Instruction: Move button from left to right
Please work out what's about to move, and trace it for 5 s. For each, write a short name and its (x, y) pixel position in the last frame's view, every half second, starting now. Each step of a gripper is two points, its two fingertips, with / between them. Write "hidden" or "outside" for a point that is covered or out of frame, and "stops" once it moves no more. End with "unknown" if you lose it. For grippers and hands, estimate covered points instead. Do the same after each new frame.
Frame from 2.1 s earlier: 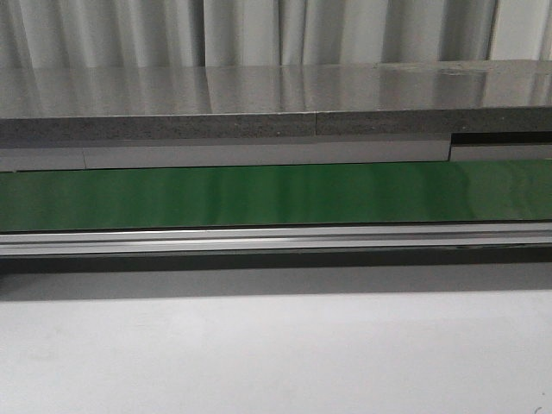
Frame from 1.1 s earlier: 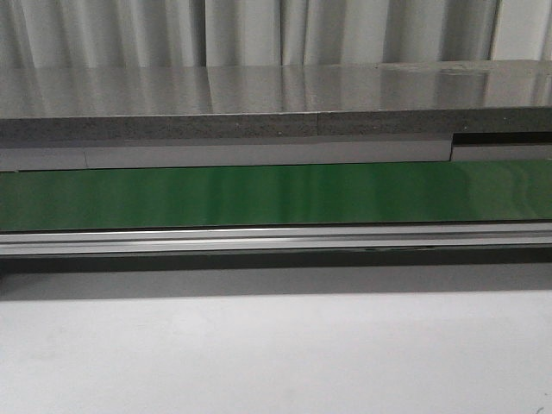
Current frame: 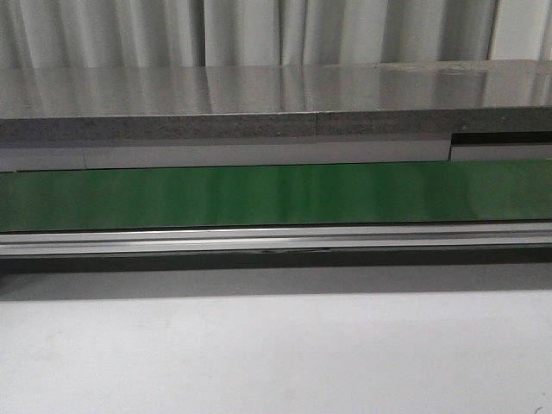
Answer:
yellow-capped black push button: hidden hidden hidden (21, 183) (48, 188) (84, 190) (127, 189) (171, 188) (216, 187) (259, 186) (300, 184)

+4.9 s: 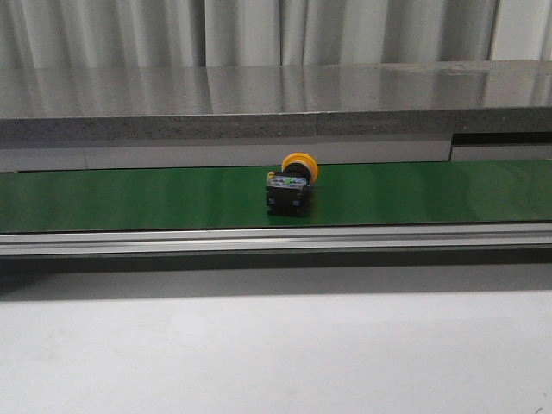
yellow-capped black push button: (292, 185) (335, 184) (380, 183) (426, 181) (460, 180) (479, 179) (517, 108) hidden hidden hidden hidden
robot's right gripper: outside outside outside (507, 85)/outside (453, 149)/(506, 149) (463, 192)/(500, 190) (506, 124)/(545, 119) outside outside outside outside

